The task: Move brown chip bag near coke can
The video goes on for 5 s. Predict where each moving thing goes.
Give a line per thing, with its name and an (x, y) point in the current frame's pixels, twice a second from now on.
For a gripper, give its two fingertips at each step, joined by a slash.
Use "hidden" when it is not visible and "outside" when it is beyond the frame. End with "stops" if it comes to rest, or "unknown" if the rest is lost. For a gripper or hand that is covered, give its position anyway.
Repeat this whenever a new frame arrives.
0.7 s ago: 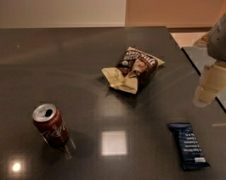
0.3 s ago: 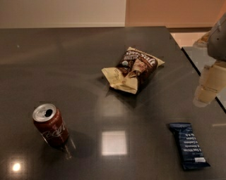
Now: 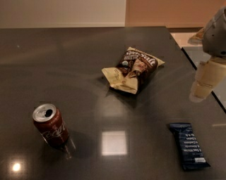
brown chip bag: (133, 71) (133, 71) (133, 71) (133, 71) (133, 71) (133, 70) (133, 70) (132, 69) (131, 70) (129, 73) (127, 81)
robot gripper: (188, 42)/(195, 101) (170, 39)/(182, 95) (152, 40)/(167, 91) (137, 42)/(154, 88) (129, 44)/(146, 86) (129, 48)/(144, 83) (129, 52)/(142, 80) (129, 56)/(139, 76) (131, 59)/(138, 73) (131, 62)/(136, 73) (130, 68)/(136, 80)

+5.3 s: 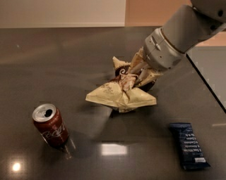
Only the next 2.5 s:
brown chip bag: (126, 86) (115, 97) (107, 105) (101, 111) (95, 117) (101, 129)
robot gripper: (129, 73)/(135, 86) (117, 83)/(126, 96) (109, 90)/(119, 104) (102, 96)/(114, 110) (95, 102)/(108, 117) (80, 83)/(121, 133)

